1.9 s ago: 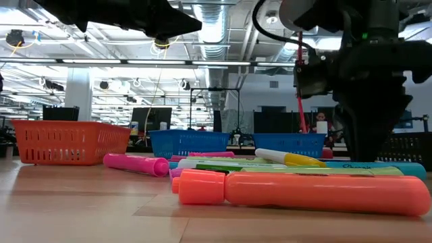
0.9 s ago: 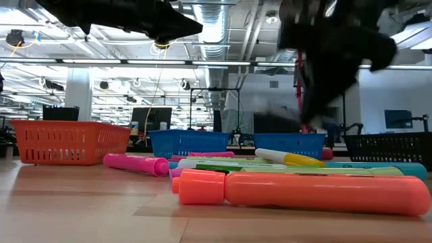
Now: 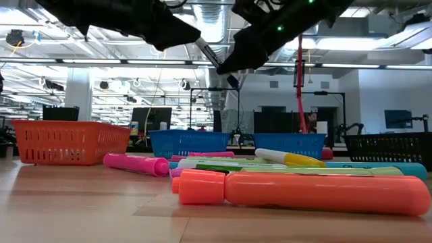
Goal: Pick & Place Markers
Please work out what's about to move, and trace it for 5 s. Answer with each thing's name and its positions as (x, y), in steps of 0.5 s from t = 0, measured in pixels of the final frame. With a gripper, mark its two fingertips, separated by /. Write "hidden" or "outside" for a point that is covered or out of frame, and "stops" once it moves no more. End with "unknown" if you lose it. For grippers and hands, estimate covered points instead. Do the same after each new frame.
white marker with dark cap: (217, 63) (226, 47) (227, 45) (216, 21) (212, 21) (208, 23) (199, 33) (179, 52) (160, 70) (136, 97) (113, 124)
robot's left gripper: (199, 39)/(200, 35) (199, 39)/(200, 34) (199, 32)/(201, 28) (201, 25)/(202, 19) (202, 17)/(202, 9) (202, 15)/(202, 9) (202, 15)/(202, 11) (199, 32)/(200, 30) (161, 63)/(163, 60) (110, 102)/(112, 99) (105, 126)/(107, 123)
robot's right gripper: (217, 70)/(219, 69) (228, 49)/(229, 48) (229, 50)/(230, 49) (215, 22)/(217, 22) (207, 19)/(207, 21) (201, 22)/(202, 23) (201, 26)/(202, 27) (203, 38)/(205, 40) (207, 50)/(209, 52) stops

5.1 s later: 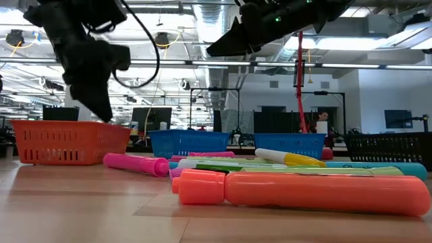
pink highlighter: (136, 164) (136, 164) (136, 164) (140, 164) (156, 130) (183, 52) (203, 25) (211, 33) (213, 39) (253, 67) hidden
robot's left gripper: (108, 120)/(110, 117) (139, 58)/(139, 48) (145, 105)/(136, 100) (138, 151)/(125, 152) (134, 155)/(128, 156) (180, 49)/(178, 48) (196, 45)/(195, 42) (201, 48)/(199, 46) (203, 48)/(201, 46) (203, 53)/(202, 47) (207, 82)/(205, 78)
robot's right gripper: (208, 51)/(210, 54) (208, 51)/(210, 54) (212, 60)/(214, 64) (216, 68)/(219, 73) (218, 70)/(221, 75) (251, 43)/(248, 51) (206, 40)/(207, 46) (206, 24)/(207, 30) (206, 25)/(207, 29) (245, 54)/(247, 56) (285, 119)/(287, 119)

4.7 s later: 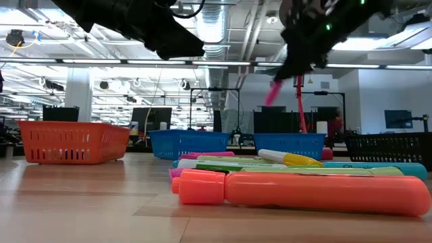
pink highlighter: (211, 156) (211, 156) (211, 156) (211, 156) (211, 156) (211, 156) (211, 156) (197, 156) (192, 157) (190, 157) (188, 157)
robot's left gripper: (203, 53)/(202, 46) (208, 99)/(208, 96) (211, 93)/(211, 90) (212, 92)/(212, 88) (212, 92)/(212, 87) (211, 98)/(212, 93) (212, 78)/(213, 74) (202, 56)/(203, 50) (198, 61)/(198, 56) stops
robot's right gripper: (274, 81)/(276, 81) (283, 129)/(285, 129) (279, 132)/(281, 132) (277, 132)/(279, 132) (277, 132)/(281, 132) (256, 113)/(261, 115) (224, 129)/(224, 127) (211, 153)/(210, 148) (208, 155)/(204, 148) (209, 154)/(205, 150) (208, 157)/(205, 153)

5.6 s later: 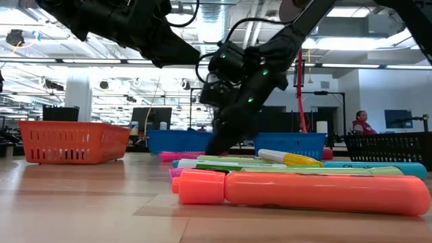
pink highlighter: (190, 157) (235, 145) (280, 134) hidden hidden hidden hidden hidden hidden hidden hidden
blue highlighter: (375, 170) (375, 170) (375, 170) (375, 170) (375, 170) (375, 170) (368, 168) (365, 168) (377, 168) (311, 98) (300, 122)
robot's left gripper: (198, 61)/(198, 56) (198, 61)/(198, 56) (198, 61)/(198, 56) (199, 60)/(199, 55) (199, 59)/(199, 54) (206, 40)/(206, 35) (208, 41)/(208, 36) stops
robot's right gripper: (208, 164)/(207, 163) (265, 98)/(265, 98) (297, 134)/(298, 133) (287, 127)/(288, 127) (287, 95)/(284, 99) (334, 118)/(325, 127) (369, 177)/(356, 180) (368, 124)/(358, 130) (384, 192)/(368, 188) (311, 100)/(308, 101) (288, 118)/(290, 117)

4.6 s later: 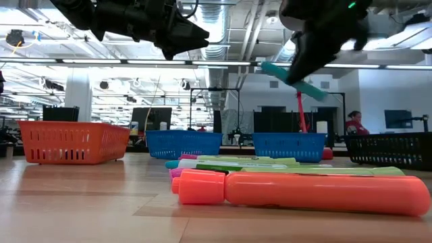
blue highlighter: (294, 81) (302, 132) hidden hidden hidden hidden hidden hidden hidden hidden hidden
yellow highlighter: (247, 163) (247, 163) (247, 163) (247, 163) (247, 163) (247, 163) (246, 163) (249, 147) (270, 109) hidden hidden
orange highlighter: (302, 192) (302, 192) (302, 192) (302, 192) (302, 192) (302, 192) (303, 196) (303, 204) (299, 211) (292, 221) (290, 223)
yellow highlighter: (323, 177) (323, 177) (323, 177) (323, 177) (323, 177) (323, 177) (335, 179) (349, 183) (355, 188) (365, 194) (363, 193)
robot's left gripper: (207, 43)/(208, 36) (207, 43)/(208, 36) (207, 43)/(208, 35) (203, 47)/(202, 39) (204, 46)/(203, 37) (207, 29)/(206, 23) (207, 29)/(207, 24) (207, 30)/(207, 25) (207, 31)/(207, 24) (207, 34)/(206, 25) (207, 29)/(205, 20)
robot's right gripper: (288, 84)/(287, 84) (294, 132)/(294, 130) (288, 129)/(288, 128) (275, 119)/(274, 119) (272, 105)/(265, 110) (279, 150)/(274, 152) (284, 180)/(279, 177) (282, 166)/(280, 165) (295, 103)/(294, 101) (312, 137)/(312, 134) (300, 136)/(300, 133)

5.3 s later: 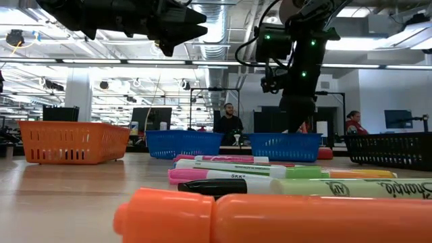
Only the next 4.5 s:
pink Expo marker: (221, 161) (221, 161) (221, 161) (221, 161) (221, 161) (221, 161) (221, 161) (222, 160) (223, 149) (217, 97)
robot's left gripper: (206, 30)/(205, 20) (206, 31)/(205, 20) (203, 71)/(198, 61) (192, 134)/(186, 129) (189, 146)/(181, 143) (189, 146)/(181, 144) (190, 146)/(183, 145) (186, 166)/(179, 168) (186, 162)/(185, 162) (187, 97)/(185, 96)
robot's right gripper: (290, 134)/(291, 131) (296, 136)/(295, 133) (285, 128)/(285, 126) (238, 58)/(236, 61) (230, 54)/(229, 58) (230, 44)/(231, 50) stops

